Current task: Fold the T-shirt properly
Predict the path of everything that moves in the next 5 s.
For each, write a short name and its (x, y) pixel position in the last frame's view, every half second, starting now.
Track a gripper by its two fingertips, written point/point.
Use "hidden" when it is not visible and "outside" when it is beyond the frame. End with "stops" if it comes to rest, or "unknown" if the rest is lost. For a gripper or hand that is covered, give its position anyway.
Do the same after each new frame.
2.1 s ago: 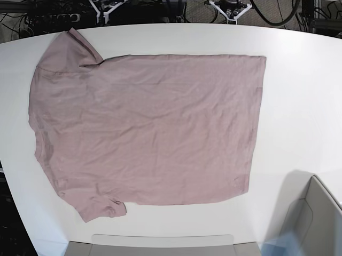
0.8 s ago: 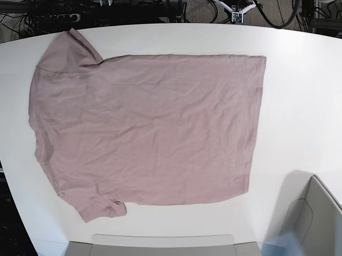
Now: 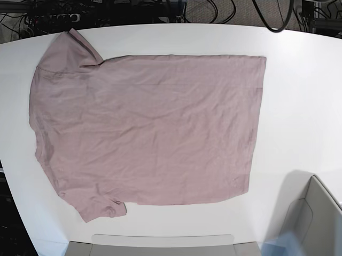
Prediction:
pink T-shirt: (142, 127) (142, 127) (142, 127) (142, 127) (142, 127) (142, 127) (142, 127) (141, 127) (141, 127) (143, 121) (146, 112)
robot's left gripper: outside (286, 7)/(286, 7) (287, 70)/(287, 70) (277, 75)/(268, 74) (275, 75)/(267, 73) (271, 75)/(263, 74) (255, 69)/(246, 71) (266, 66)/(257, 69) (252, 62)/(244, 63) (261, 59)/(260, 59) (269, 55)/(269, 55)
robot's right gripper: outside (76, 8)/(75, 8) (85, 46)/(85, 46) (50, 61)/(43, 57) (54, 44)/(49, 40) (65, 53)/(60, 49) (67, 53)/(62, 49) (67, 53)/(62, 49) (67, 54)/(62, 50) (59, 47)/(59, 47) (52, 48)/(52, 48)

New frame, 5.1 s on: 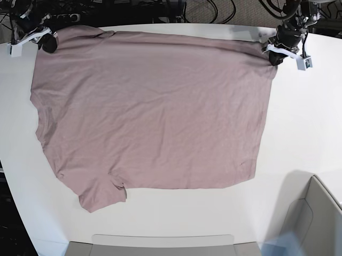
pink T-shirt: (146, 110) (143, 124) (143, 133) (144, 137) (144, 139) (145, 141) (145, 141) (145, 141) (145, 141) (145, 135) (147, 120)
robot's left gripper: (269, 59)/(269, 59) (265, 83)/(265, 83) (266, 104)/(265, 105) (264, 118)/(264, 118) (259, 130)/(259, 130) (260, 132)/(260, 133) (267, 132)/(263, 134) (261, 124)/(261, 124) (235, 117)/(235, 117) (249, 89)/(249, 89) (249, 61)/(248, 61)
robot's right gripper: (52, 53)/(52, 53) (45, 72)/(45, 72) (54, 104)/(54, 104) (55, 123)/(55, 123) (60, 136)/(60, 136) (58, 143)/(58, 143) (60, 145)/(53, 143) (52, 134)/(44, 132) (67, 122)/(67, 122) (68, 104)/(68, 104) (66, 84)/(66, 84)

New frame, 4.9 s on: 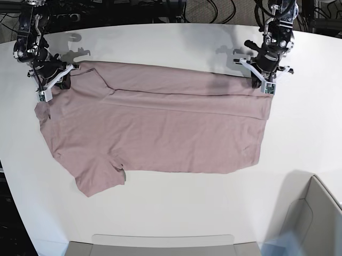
pink T-shirt: (146, 121) (147, 116) (145, 112) (145, 112) (146, 110) (148, 106) (149, 100) (150, 99) (150, 98) (151, 95) (151, 95)
robot's left gripper: (249, 65)/(249, 65) (252, 52)/(252, 52) (250, 37)/(249, 37) (241, 94)/(241, 94) (233, 89)/(233, 89) (242, 57)/(242, 57) (243, 60)/(243, 60) (253, 90)/(252, 90) (255, 85)/(255, 85) (255, 89)/(255, 89) (251, 88)/(251, 88)
robot's right gripper: (67, 85)/(67, 85) (64, 87)/(64, 87) (60, 89)/(60, 89) (57, 120)/(57, 120) (61, 96)/(61, 96) (67, 91)/(67, 91) (66, 81)/(66, 81) (55, 140)/(55, 140) (57, 119)/(57, 119) (48, 130)/(44, 130) (65, 157)/(52, 156)

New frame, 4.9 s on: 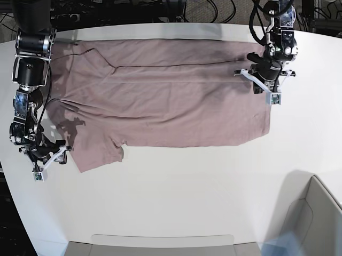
robot's left gripper: (252, 88)/(252, 88) (251, 88)/(251, 88) (253, 107)/(253, 107) (269, 134)/(261, 134) (274, 128)/(267, 127) (262, 125)/(255, 124) (254, 126)/(254, 126) (262, 129)/(261, 129) (263, 123)/(263, 123) (254, 146)/(246, 144) (250, 146)/(242, 145)
robot's right gripper: (64, 161)/(51, 160) (75, 156)/(63, 155) (90, 151)/(78, 152) (87, 148)/(75, 149) (86, 147)/(74, 148) (91, 149)/(79, 150) (98, 150)/(97, 150) (76, 159)/(75, 159) (70, 145)/(69, 145) stops

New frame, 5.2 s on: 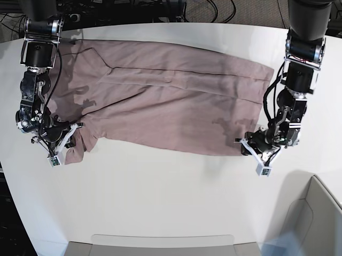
pink T-shirt: (148, 98) (148, 98) (149, 98) (151, 94) (152, 84) (151, 76) (148, 73) stops
robot's left gripper: (247, 148)/(240, 147) (238, 145)/(235, 144) (249, 143)/(248, 143) (258, 140)/(257, 140) (262, 122)/(261, 121) (266, 103)/(265, 103) (264, 85)/(263, 85) (264, 79)/(257, 76) (278, 86)/(271, 84) (273, 82)/(265, 79) (263, 80)/(255, 77)
robot's right gripper: (73, 145)/(71, 145) (73, 145)/(72, 145) (73, 148)/(72, 149) (75, 147)/(74, 147) (67, 128)/(66, 129) (67, 102)/(66, 103) (69, 73)/(68, 74) (74, 67)/(65, 70) (76, 68)/(63, 72) stops

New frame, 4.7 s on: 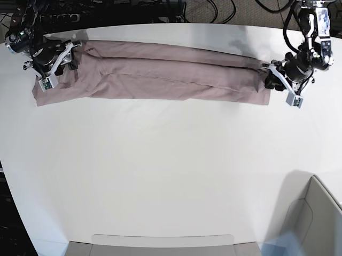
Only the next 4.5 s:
pink T-shirt: (147, 73) (145, 74) (157, 74) (165, 74) (156, 74) (140, 73) (141, 73) (142, 73) (144, 73) (146, 73)
robot's left gripper: (272, 83)/(264, 80) (256, 77)/(249, 74) (260, 77)/(258, 76) (286, 77)/(285, 77) (261, 81)/(259, 81) (196, 75)/(194, 74) (181, 71)/(175, 66) (182, 73)/(177, 70) (191, 75)/(190, 75) (191, 72)/(191, 72)
robot's right gripper: (75, 69)/(62, 73) (74, 69)/(61, 73) (73, 75)/(61, 79) (77, 87)/(65, 90) (78, 86)/(65, 89) (78, 86)/(65, 89) (78, 85)/(66, 89) (68, 89)/(56, 91) (56, 73)/(49, 73) (78, 85)/(70, 85)

